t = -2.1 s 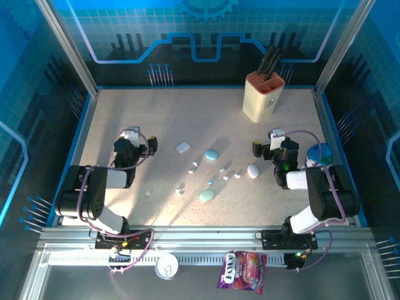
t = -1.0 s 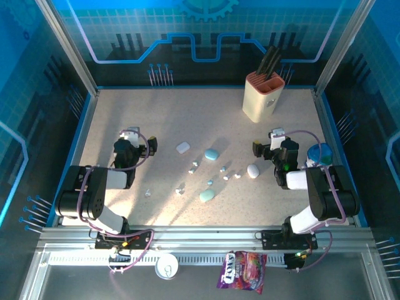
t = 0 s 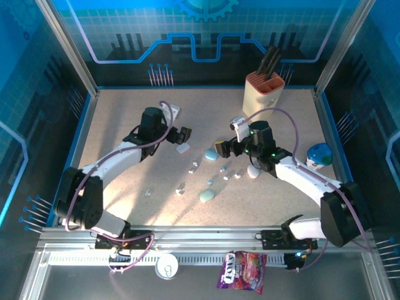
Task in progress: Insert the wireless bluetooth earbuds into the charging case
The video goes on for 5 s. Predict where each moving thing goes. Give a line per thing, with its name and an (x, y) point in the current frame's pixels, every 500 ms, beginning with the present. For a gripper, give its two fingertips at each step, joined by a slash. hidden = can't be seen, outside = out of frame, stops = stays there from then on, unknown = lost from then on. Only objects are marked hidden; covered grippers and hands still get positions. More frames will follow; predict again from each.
light blue charging case: (211, 154) (211, 154) hidden hidden hidden hidden (216, 142) (217, 148) (216, 162) (216, 165) (216, 166)
robot's left gripper: (169, 119)/(188, 129) (173, 135)/(189, 146) (172, 137)/(188, 148) (169, 136)/(186, 148) (167, 137)/(185, 148) (164, 137)/(182, 148) (179, 140)/(194, 154) (201, 149)/(209, 169) (215, 160)/(216, 179) (215, 162)/(216, 177) (216, 164)/(216, 177)
robot's right gripper: (218, 143)/(235, 132) (213, 151)/(230, 141) (208, 160)/(220, 149) (209, 162)/(218, 152) (211, 163)/(218, 155) (212, 161)/(217, 156) (219, 148)/(224, 143) (220, 157)/(223, 151) (221, 171)/(222, 164) stops

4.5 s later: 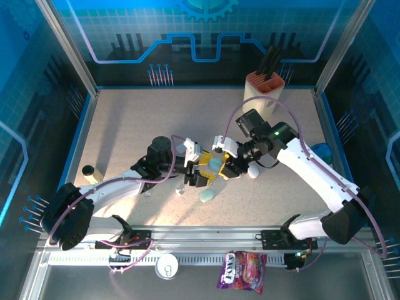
light blue charging case: (216, 165) (216, 166) (216, 167) (216, 164) (215, 160) (214, 158) (212, 155) (212, 152) stops
robot's left gripper: (215, 162)/(216, 177) (216, 165)/(216, 176) (216, 168)/(216, 175) (216, 165)/(216, 172) (214, 166)/(215, 172) (213, 163)/(214, 170) (211, 157)/(213, 164) (210, 152)/(212, 159) stops
robot's right gripper: (221, 173)/(222, 166) (220, 173)/(221, 167) (220, 175)/(221, 169) (221, 173)/(225, 161) (226, 161)/(233, 148) (225, 157)/(237, 139) (239, 146)/(252, 147) (228, 164)/(237, 167) (221, 164)/(229, 168) (221, 166)/(225, 168) (223, 167)/(226, 168)

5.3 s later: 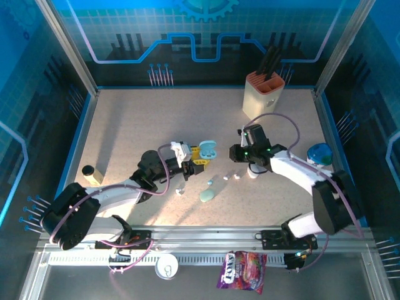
light blue charging case: (208, 150) (208, 151) (208, 152) (208, 152) (207, 151) (208, 150) (205, 146) (198, 140) (194, 140) (193, 139) (175, 127)
light blue earbud: hidden hidden (216, 149) (211, 153) (209, 156) hidden (209, 149) (203, 144) (198, 144) (198, 143) (180, 130)
robot's left gripper: (206, 152)/(209, 159) (206, 153)/(209, 160) (205, 155)/(209, 161) (206, 154)/(209, 160) (206, 154)/(209, 160) (206, 152)/(209, 158) (203, 148)/(207, 155) (196, 143)/(200, 150) (193, 143)/(196, 149) (191, 142)/(195, 148) (173, 130)/(178, 134)
robot's right gripper: (231, 153)/(235, 153) (236, 139)/(240, 137) (220, 146)/(223, 143) (213, 152)/(216, 149) (211, 154)/(215, 149) (218, 146)/(228, 137) (228, 154)/(238, 154) (203, 175)/(212, 175) (199, 177)/(208, 176) (205, 183)/(214, 181) (206, 178)/(216, 173)

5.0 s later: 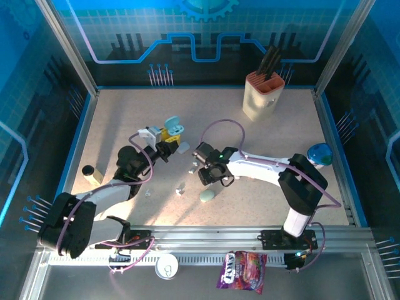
light blue charging case: (174, 126) (168, 122) (167, 122) (167, 122) (178, 127) (191, 132) (199, 136) (201, 138) stops
light blue earbud: (179, 129) (173, 125) (172, 124) (172, 125) (183, 130) (195, 135) hidden hidden hidden hidden hidden
robot's left gripper: (174, 130)/(179, 134) (166, 126)/(172, 130) (167, 127)/(172, 130) (167, 127)/(172, 130) (173, 129)/(178, 133) (189, 135)/(193, 140) (198, 139)/(202, 145) (200, 140)/(203, 147) stops
robot's right gripper: (206, 178)/(217, 173) (205, 184)/(213, 178) (209, 184)/(213, 180) (210, 182)/(212, 180) (212, 172)/(215, 171) (207, 155)/(209, 154) (199, 145)/(201, 144) (198, 143)/(201, 143) (199, 143)/(201, 143) (197, 143)/(201, 142) (198, 143)/(205, 141)

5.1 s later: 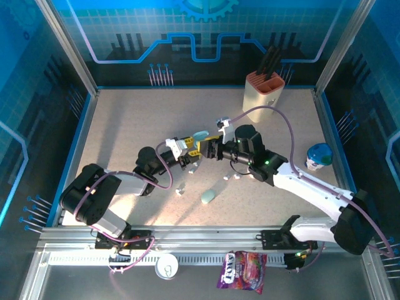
light blue charging case: (201, 139) (199, 140) (198, 142) (199, 142) (198, 140) (198, 140) (198, 140) (204, 139) (213, 138) (217, 139) (217, 140)
robot's left gripper: (200, 141)/(203, 148) (198, 142)/(202, 149) (197, 143)/(201, 149) (197, 141)/(200, 148) (197, 139)/(201, 146) (197, 138)/(201, 145) (197, 138)/(201, 145) (193, 132)/(204, 151) (192, 136)/(204, 157) (190, 140)/(202, 160) (191, 145)/(205, 162)
robot's right gripper: (199, 143)/(206, 141) (198, 133)/(205, 129) (198, 133)/(207, 128) (209, 132)/(223, 131) (201, 139)/(209, 143) (198, 137)/(201, 142) (199, 137)/(199, 140) (211, 138)/(212, 140) (220, 134)/(223, 136) (216, 137)/(219, 139) (218, 132)/(234, 137)

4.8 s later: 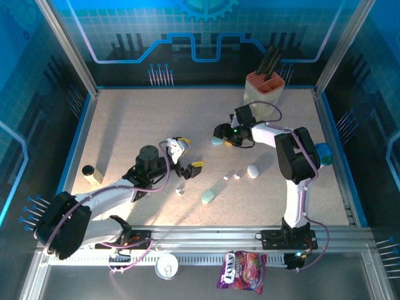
mint green charging case: (208, 197) (208, 197) hidden hidden hidden (207, 177) (211, 165) (213, 166) (215, 168) (217, 160) (219, 145)
robot's left gripper: (191, 143)/(204, 161) (192, 161)/(209, 176) (197, 185)/(213, 198) (198, 195)/(209, 204) (203, 196)/(209, 201) (199, 180)/(205, 184) (211, 166)/(215, 171) (214, 166)/(218, 173) (215, 167)/(218, 173) (212, 159)/(222, 177) (211, 143)/(221, 159)
robot's right gripper: (215, 136)/(225, 141) (225, 135)/(243, 139) (232, 142)/(249, 146) (231, 140)/(248, 144) (231, 140)/(249, 144) (230, 145)/(246, 148) (224, 160)/(234, 163) (220, 165)/(226, 168) (219, 166)/(223, 168) (221, 160)/(223, 162) (223, 146)/(223, 148)

